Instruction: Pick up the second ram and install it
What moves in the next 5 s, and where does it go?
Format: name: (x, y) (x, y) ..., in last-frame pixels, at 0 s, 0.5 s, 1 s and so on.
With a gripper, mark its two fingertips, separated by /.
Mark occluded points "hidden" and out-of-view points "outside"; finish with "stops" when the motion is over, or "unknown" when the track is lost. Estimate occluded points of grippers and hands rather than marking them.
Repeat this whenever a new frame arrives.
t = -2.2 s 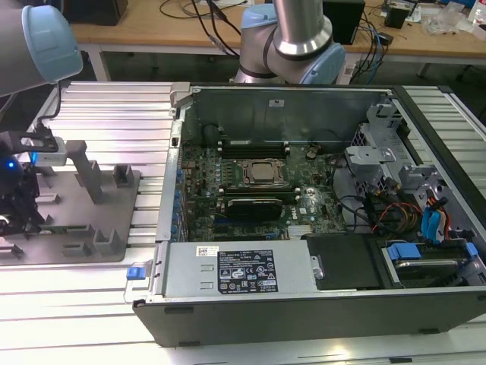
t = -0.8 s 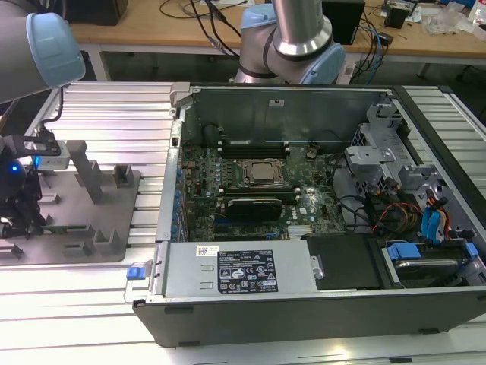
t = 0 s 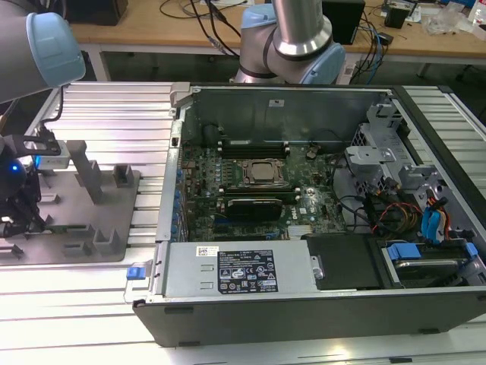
green RAM stick: (46, 230) (43, 227) (40, 223) (37, 220) (33, 215) (28, 209) (23, 202) (17, 195) (10, 186) (5, 179) (2, 170)
gripper: (36, 242)/(35, 243) (35, 242)/(35, 242) (33, 240)/(33, 240) (28, 233)/(28, 233) (23, 228)/(23, 228) (18, 222)/(18, 222) (13, 216)/(13, 216) (7, 208)/(7, 208) outside outside outside

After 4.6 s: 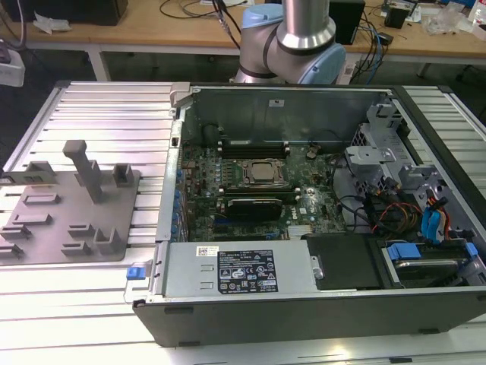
green RAM stick: (4, 178) (1, 168) (0, 159) (0, 152) (0, 142) (0, 127) (0, 122) (0, 122) (0, 122) (13, 122) (33, 122)
gripper: outside outside outside outside outside outside outside outside outside (2, 136)/(2, 136) (21, 136)/(21, 136)

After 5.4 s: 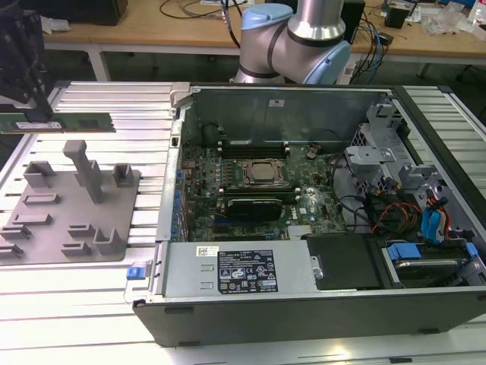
green RAM stick: (49, 122) (68, 122) (87, 123) (107, 124) (129, 125) (152, 127) (174, 129) (197, 131) (231, 133) (261, 135) (276, 136)
gripper: (40, 136)/(40, 136) (60, 136)/(60, 136) (77, 135)/(77, 135) (96, 136)/(96, 136) (119, 139)/(119, 139) (134, 141)/(134, 141) (159, 142)/(159, 142) (187, 143)/(187, 143) (218, 144)/(218, 144) (254, 145)/(254, 145) (267, 145)/(267, 145)

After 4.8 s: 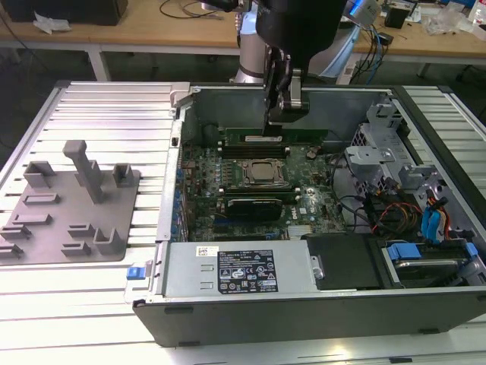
green RAM stick: (276, 136) (277, 136) (279, 137) (279, 142) (279, 146) (278, 148) (277, 150) (277, 154) (275, 156) stops
gripper: (265, 146)/(265, 146) (268, 144)/(268, 144) (270, 146)/(270, 146) (271, 151)/(271, 151) (270, 154)/(270, 154) (270, 154)/(270, 154) (269, 156)/(269, 156) (268, 162)/(268, 162) (267, 165)/(267, 165) (264, 164)/(264, 164) (263, 162)/(263, 162)

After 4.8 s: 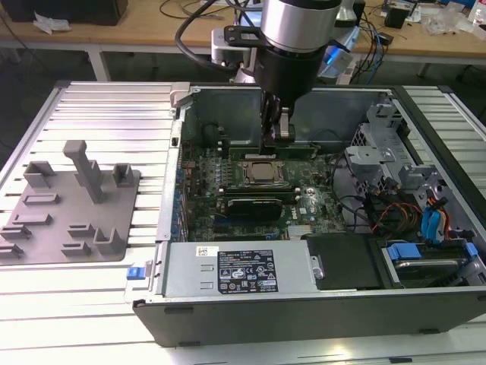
green RAM stick: (273, 154) (273, 154) (273, 154) (273, 154) (271, 156) (269, 156) (269, 158) (268, 159) (267, 161) stops
gripper: (263, 163)/(263, 163) (262, 162)/(262, 162) (262, 162)/(262, 162) (262, 163)/(262, 163) (262, 163)/(262, 163) (260, 165)/(260, 165) (260, 166)/(260, 166) (260, 167)/(260, 167) (259, 168)/(259, 168) stops

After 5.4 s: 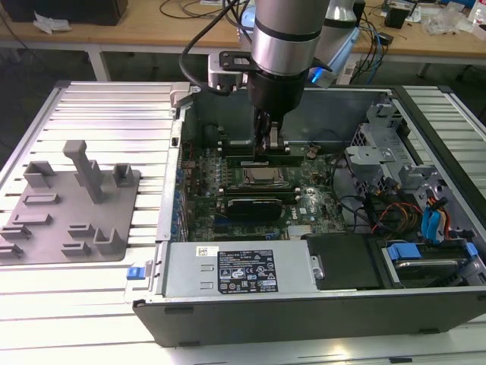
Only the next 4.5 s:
green RAM stick: (264, 162) (264, 162) (264, 165) (265, 168) (265, 173) (264, 176) (263, 179) (262, 182) stops
gripper: (256, 169)/(256, 169) (256, 170)/(256, 170) (256, 171)/(256, 171) (256, 176)/(256, 176) (257, 181)/(257, 181) (256, 184)/(256, 184) (256, 188)/(256, 188) (254, 191)/(254, 191) stops

